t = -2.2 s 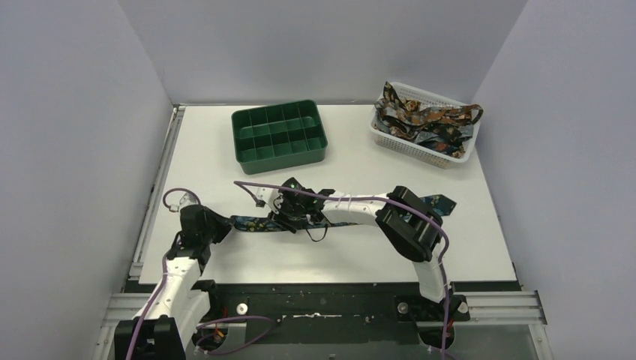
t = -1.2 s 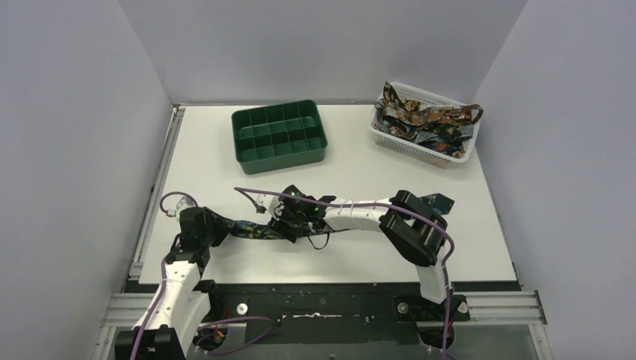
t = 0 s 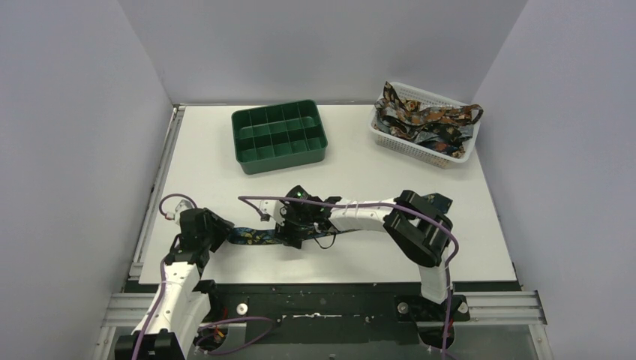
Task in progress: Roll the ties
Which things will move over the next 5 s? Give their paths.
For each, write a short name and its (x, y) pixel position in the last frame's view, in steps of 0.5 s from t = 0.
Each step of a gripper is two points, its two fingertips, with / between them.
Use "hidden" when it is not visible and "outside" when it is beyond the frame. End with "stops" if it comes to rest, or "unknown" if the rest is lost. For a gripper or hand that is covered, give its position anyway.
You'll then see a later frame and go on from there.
blue floral tie: (350, 225) (356, 218) (360, 213) stops
robot's left gripper: (225, 233)/(232, 224) (226, 231)/(233, 222) (230, 224)/(240, 212) stops
robot's right gripper: (284, 243)/(287, 226) (294, 226)/(295, 221) (300, 221)/(310, 202) (400, 189)/(426, 197) (446, 193)/(462, 206) (448, 190)/(457, 199) (447, 194)/(450, 198) (448, 198)/(448, 198) (449, 197)/(450, 198) (451, 198)/(452, 199) (452, 199)/(459, 206)

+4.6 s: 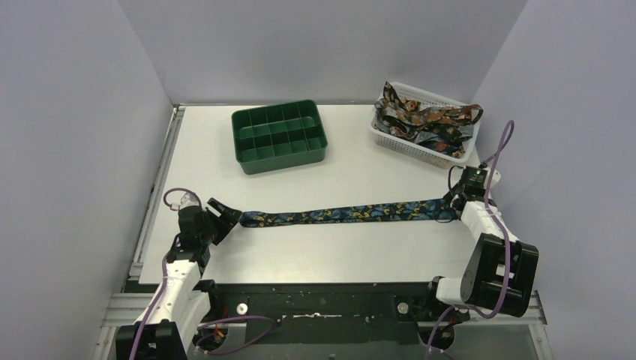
robot's left gripper: (230, 225)/(240, 212) (229, 226)/(240, 214) (230, 226)/(241, 214) (233, 225)/(243, 212) (233, 224)/(243, 212) (237, 224)/(245, 214) (238, 221)/(246, 211) (239, 220)/(244, 213) (238, 222)/(245, 214) (239, 223)/(246, 213) (245, 222)/(246, 221)
robot's right gripper: (451, 199)/(453, 200) (450, 185)/(461, 195) (318, 196)/(331, 194) (292, 204)/(314, 201) (301, 193)/(326, 192) (262, 215)/(282, 208) (265, 214)/(278, 209) (263, 221)/(272, 216) stops

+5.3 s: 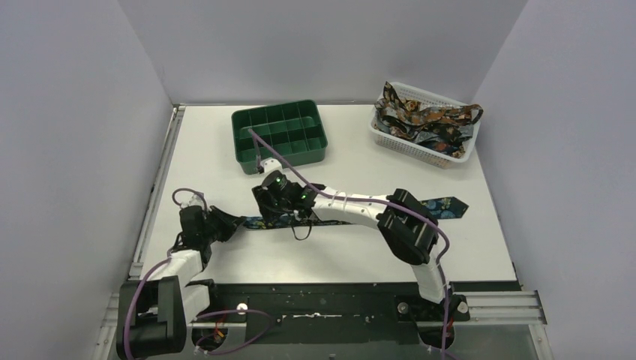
blue floral tie: (362, 215) (362, 214) (362, 214) (360, 214) (365, 214) (372, 214) (377, 214) (379, 214) (383, 213) (385, 213) (379, 213)
robot's left gripper: (245, 220)/(245, 220) (243, 213)/(243, 213) (243, 215)/(243, 215) (241, 208)/(241, 208) (249, 206)/(249, 206) (257, 207)/(257, 207) (265, 207)/(265, 207) (278, 207)/(278, 207) (289, 209)/(289, 209) (293, 213)/(298, 213) (277, 196)/(289, 194)
robot's right gripper: (261, 211)/(273, 205) (261, 216)/(266, 214) (263, 217)/(266, 216) (283, 205)/(287, 204) (284, 212)/(288, 211) (290, 215)/(294, 215) (306, 217)/(309, 217) (308, 218)/(311, 218) (314, 206)/(321, 206) (313, 206)/(322, 207) (304, 210)/(317, 212)

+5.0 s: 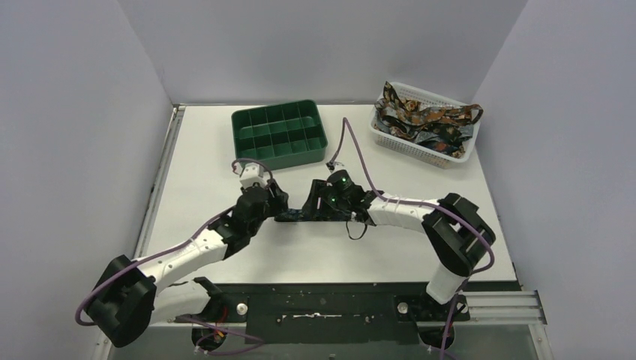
robot's left gripper: (275, 196)/(286, 194) (252, 206)/(263, 201) (255, 207)/(265, 203) (257, 210)/(268, 206) (263, 211)/(273, 208) (264, 211)/(275, 208) (245, 209)/(255, 202) (242, 211)/(251, 204) stops
robot's right gripper: (302, 211)/(316, 212) (284, 218)/(297, 218) (291, 215)/(292, 215) (297, 211)/(299, 211) (300, 215)/(306, 216) (296, 210)/(309, 208) (285, 218)/(295, 197) (285, 223)/(290, 201) (289, 219)/(291, 204) (284, 216)/(285, 207) (274, 225)/(275, 213)

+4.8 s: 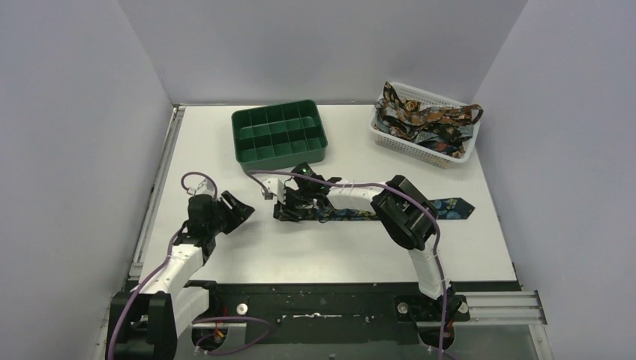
robot's left gripper: (244, 216)/(253, 209) (243, 215)/(252, 208) (246, 211)/(256, 203) (251, 212)/(260, 205) (252, 213)/(261, 206) (252, 213)/(262, 206) (261, 217)/(271, 211) (267, 218)/(277, 213) (276, 215)/(283, 210) stops
robot's right gripper: (278, 220)/(278, 214) (278, 231)/(282, 206) (294, 201)/(314, 196) (289, 210)/(303, 209) (291, 212)/(304, 210) (286, 213)/(298, 210) (294, 214)/(304, 212) stops

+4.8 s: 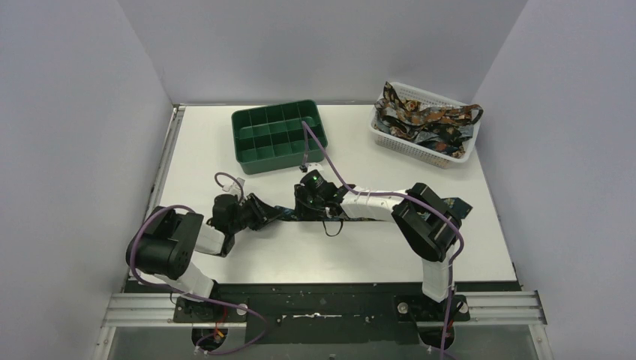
blue floral tie: (375, 213) (369, 212) (361, 211) (359, 211) (360, 212) (363, 212) (367, 213) (372, 213) (364, 213) stops
robot's left gripper: (280, 214)/(282, 212) (274, 207)/(274, 207) (258, 207)/(258, 206) (257, 205)/(258, 205) (263, 199)/(264, 199) (261, 199)/(262, 199) (270, 202)/(271, 202) (282, 206)/(288, 208) (288, 194)/(303, 196) (236, 198)/(250, 191) (237, 207)/(249, 197)
robot's right gripper: (295, 214)/(303, 212) (290, 213)/(302, 211) (294, 207)/(306, 206) (297, 211)/(308, 210) (295, 212)/(305, 211) (294, 212)/(305, 211) (300, 206)/(313, 207) (316, 196)/(330, 199) (312, 199)/(328, 202) (278, 216)/(295, 198) (270, 219)/(278, 194)

